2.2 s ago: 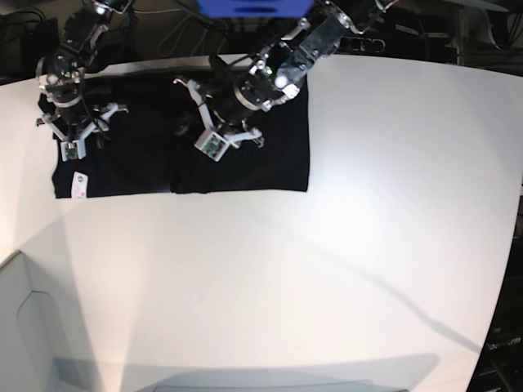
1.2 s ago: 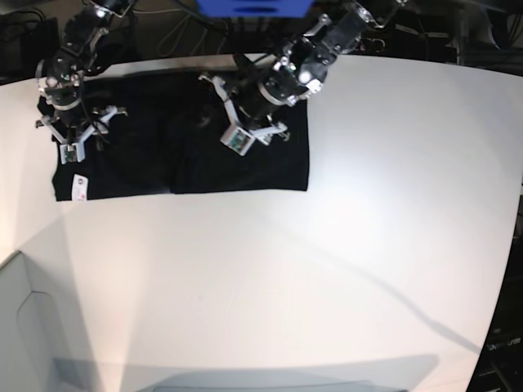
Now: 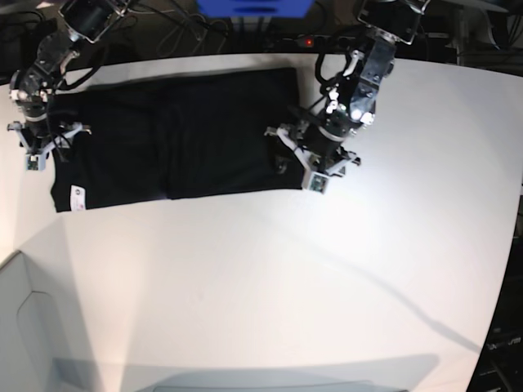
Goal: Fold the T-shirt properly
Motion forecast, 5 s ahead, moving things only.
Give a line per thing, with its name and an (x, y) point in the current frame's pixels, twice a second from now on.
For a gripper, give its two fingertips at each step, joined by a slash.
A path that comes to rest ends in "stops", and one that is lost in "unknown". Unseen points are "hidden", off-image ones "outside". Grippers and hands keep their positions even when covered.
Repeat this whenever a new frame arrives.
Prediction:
black T-shirt: (177, 138) (176, 139) (175, 140) (175, 140) (175, 141) (175, 141) (174, 142) (169, 143) (181, 144) (198, 143) (215, 143)
robot's left gripper: (307, 179)/(281, 170) (306, 181)/(281, 172) (312, 187)/(285, 178) (339, 170)/(312, 164) (339, 165)/(312, 159) (338, 162)/(311, 157) (339, 158)/(312, 153) (339, 159)/(313, 153) (338, 159)/(311, 153) (318, 170)/(292, 165) (311, 171)/(284, 166)
robot's right gripper: (69, 154)/(51, 153) (67, 155)/(65, 155) (54, 170)/(52, 170) (66, 173)/(64, 173) (86, 161)/(85, 161) (77, 177)/(51, 175) (75, 176)/(52, 173) (74, 176)/(62, 174) (70, 168)/(67, 168) (106, 184)/(101, 185) (225, 174)/(221, 177)

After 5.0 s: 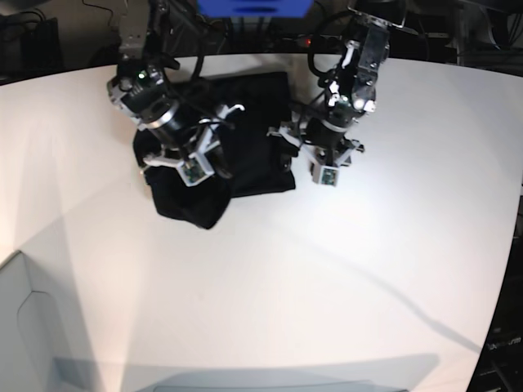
black T-shirt: (215, 143) (225, 142) (226, 141) (226, 140) (226, 140) (226, 139) (226, 139) (229, 137) (240, 134) (244, 133) (244, 133)
robot's left gripper: (311, 171)/(284, 166) (312, 169)/(285, 164) (352, 174)/(317, 172) (426, 162)/(391, 170) (441, 159)/(410, 172) (440, 157)/(409, 170) (441, 156)/(409, 168) (441, 156)/(410, 168) (440, 156)/(408, 168) (383, 135)/(350, 143) (314, 121)/(279, 124)
robot's right gripper: (225, 174)/(221, 177) (265, 156)/(262, 158) (266, 151)/(257, 159) (225, 171)/(202, 186) (228, 144)/(207, 159) (287, 79)/(275, 103) (289, 76)/(279, 101) (267, 135)/(250, 155) (290, 115)/(282, 124) (257, 170)/(247, 179) (223, 184)/(200, 201)

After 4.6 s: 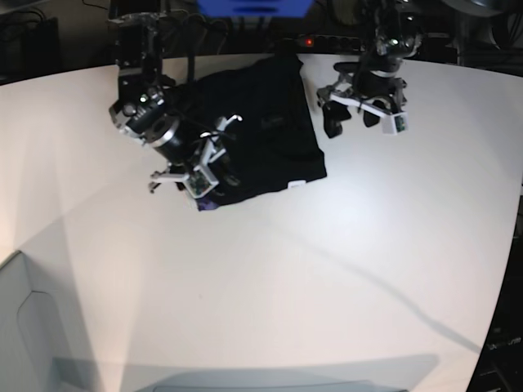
black T-shirt: (244, 133) (244, 133) (227, 140) (210, 146) (186, 155) (172, 156) (169, 153) stops
robot's left gripper: (366, 128)/(332, 135) (314, 120)/(280, 123) (300, 119)/(288, 120) (271, 156)/(266, 154) (216, 197)/(215, 192) (168, 201)/(169, 195) (148, 255)/(151, 223) (312, 302)/(293, 275) (420, 226)/(392, 214) (425, 192)/(398, 181) (419, 159)/(392, 148)
robot's right gripper: (238, 179)/(226, 188) (223, 183)/(200, 200) (196, 195)/(172, 209) (121, 213)/(95, 219) (69, 193)/(44, 192) (53, 159)/(30, 154) (54, 160)/(31, 155) (133, 149)/(132, 149) (192, 130)/(191, 130) (168, 158)/(167, 158) (133, 137)/(132, 137)

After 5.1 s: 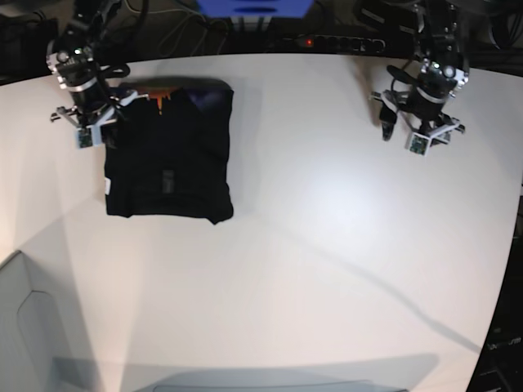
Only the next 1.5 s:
robot's left gripper: (415, 149)/(388, 139) (394, 65)/(367, 53) outside outside
robot's right gripper: (119, 143)/(118, 143) (59, 96)/(58, 96) (74, 18)/(73, 18) (137, 11)/(137, 11)

